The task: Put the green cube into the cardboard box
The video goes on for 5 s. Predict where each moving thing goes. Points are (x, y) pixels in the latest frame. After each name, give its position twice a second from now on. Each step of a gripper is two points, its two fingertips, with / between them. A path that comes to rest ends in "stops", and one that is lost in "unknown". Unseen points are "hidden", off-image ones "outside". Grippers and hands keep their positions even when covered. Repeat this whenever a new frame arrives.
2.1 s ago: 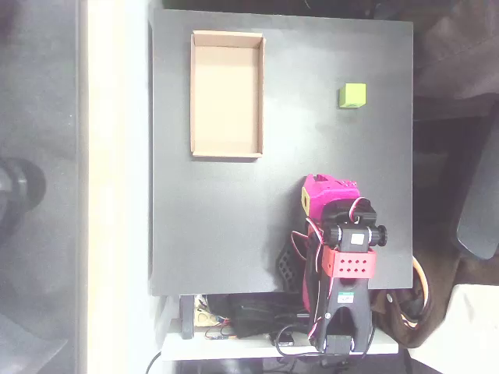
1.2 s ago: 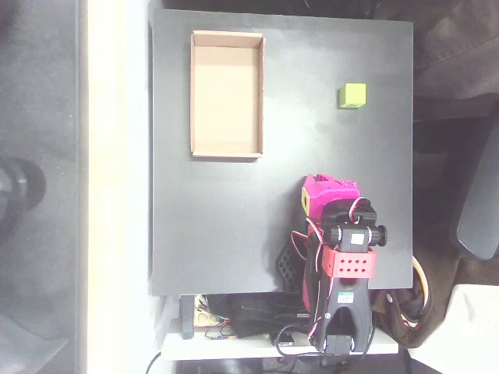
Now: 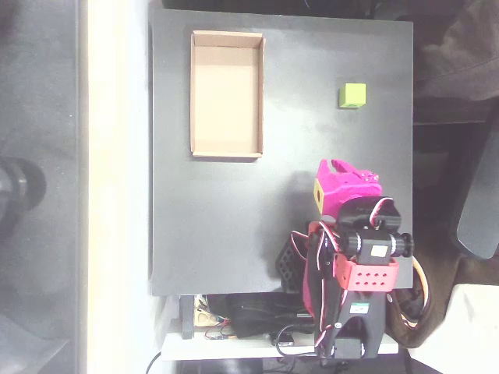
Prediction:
gripper: (326, 162)/(328, 162) (347, 118)/(348, 118) (375, 80)/(377, 80) (392, 62)/(412, 67) (381, 67)/(419, 77) (368, 72)/(407, 81) (342, 77)/(381, 82) (333, 93)/(369, 98) (332, 97)/(368, 102) (332, 97)/(368, 102) (333, 96)/(348, 98)

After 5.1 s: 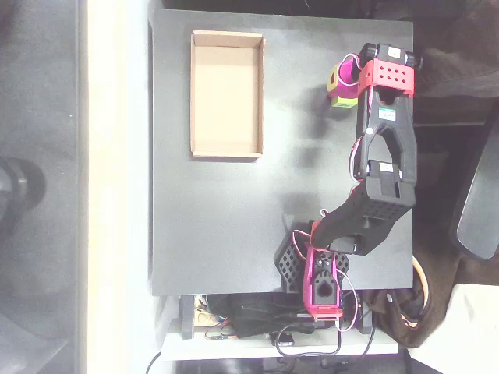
green cube: (345, 94) hidden (382, 36) (325, 47) (268, 58) hidden hidden hidden hidden hidden hidden
gripper: (333, 96)/(348, 98) (348, 69)/(364, 72) (367, 33)/(387, 34) (295, 36)/(318, 30) (237, 60)/(255, 50) (230, 86)/(245, 78) (222, 103)/(235, 94) (219, 100)/(232, 92) (221, 105)/(234, 96) (221, 105)/(239, 93) (220, 99)/(240, 87)

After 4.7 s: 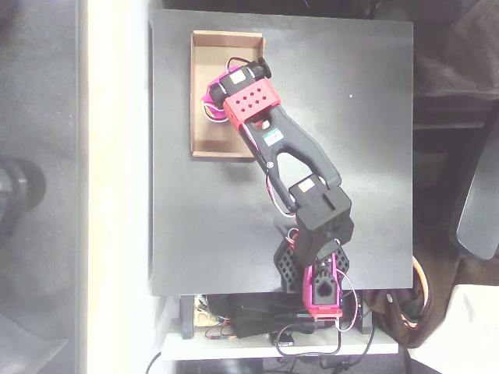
gripper: (221, 105)/(240, 92) (216, 87)/(237, 74) (257, 36)/(286, 25) (345, 12)/(381, 9) (380, 40)/(383, 40) (347, 114)/(347, 114) (320, 154)/(320, 154) (314, 166)/(314, 166) (312, 178)/(312, 178) stops

